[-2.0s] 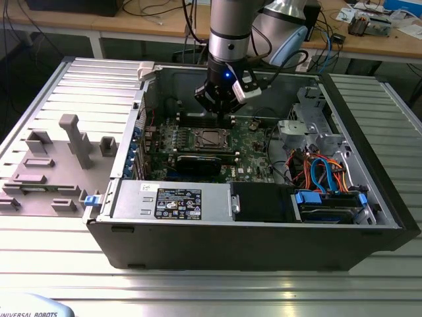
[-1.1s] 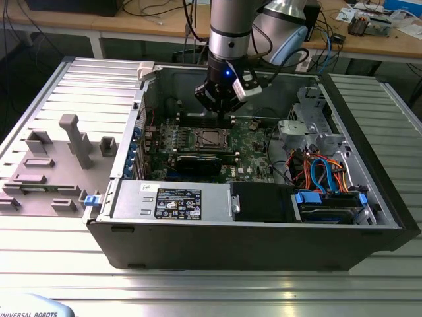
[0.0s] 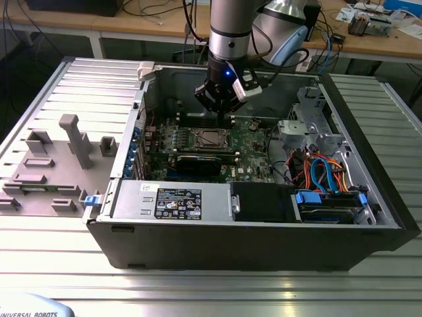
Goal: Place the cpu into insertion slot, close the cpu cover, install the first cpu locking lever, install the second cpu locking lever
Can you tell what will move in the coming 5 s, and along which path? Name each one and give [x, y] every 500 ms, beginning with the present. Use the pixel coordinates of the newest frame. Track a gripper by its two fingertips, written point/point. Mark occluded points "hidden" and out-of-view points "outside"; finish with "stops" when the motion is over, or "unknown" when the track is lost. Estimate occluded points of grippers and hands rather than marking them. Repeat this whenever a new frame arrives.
gripper: [220, 123]/[220, 123] [220, 123]/[220, 123] [220, 124]/[220, 124] [220, 128]/[220, 128] [219, 128]/[219, 128] [219, 131]/[219, 131] [219, 137]/[219, 137] [216, 141]/[216, 141] [210, 142]/[209, 142] [202, 143]/[202, 143] [201, 145]/[201, 145]

